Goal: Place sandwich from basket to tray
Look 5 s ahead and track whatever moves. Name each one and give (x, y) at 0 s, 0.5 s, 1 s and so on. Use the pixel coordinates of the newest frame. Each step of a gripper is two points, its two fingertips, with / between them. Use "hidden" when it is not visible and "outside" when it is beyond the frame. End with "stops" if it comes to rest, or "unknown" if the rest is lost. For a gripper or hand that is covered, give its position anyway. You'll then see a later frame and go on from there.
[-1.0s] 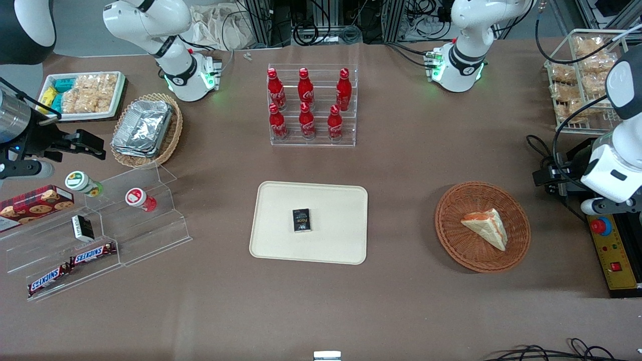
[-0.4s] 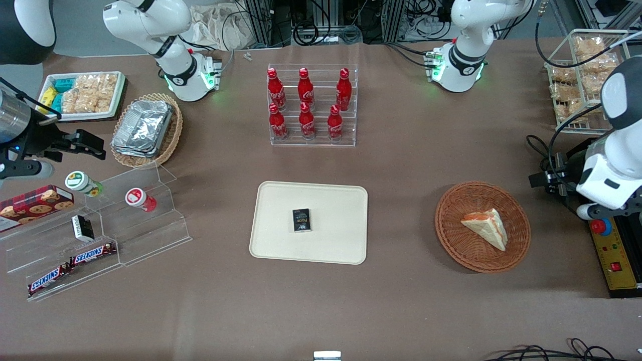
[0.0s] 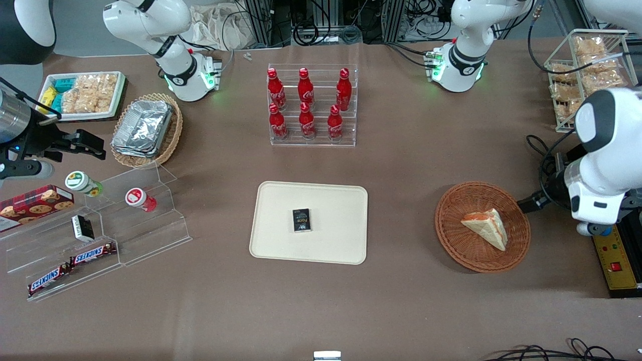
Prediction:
triangular sandwich: (488, 227) (488, 227) (488, 227) (488, 227) (492, 227) (504, 227) (465, 224) (405, 226) (366, 230) (360, 230) (355, 230)
gripper: (525, 211)/(551, 193) (506, 240)/(520, 217) (496, 243)/(509, 220) (488, 242)/(500, 218) (487, 239)/(493, 228) (507, 236)/(512, 230) (485, 227)/(491, 223) (400, 232)/(407, 232) (357, 235)/(363, 235) (351, 230)/(356, 230) (349, 234)/(371, 231)

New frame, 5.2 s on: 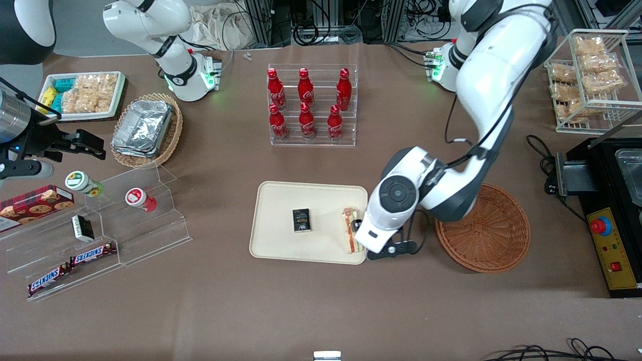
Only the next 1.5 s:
gripper: (363, 234)/(392, 228) (428, 238)/(460, 224) (476, 209)/(508, 193) (514, 191)/(551, 185)

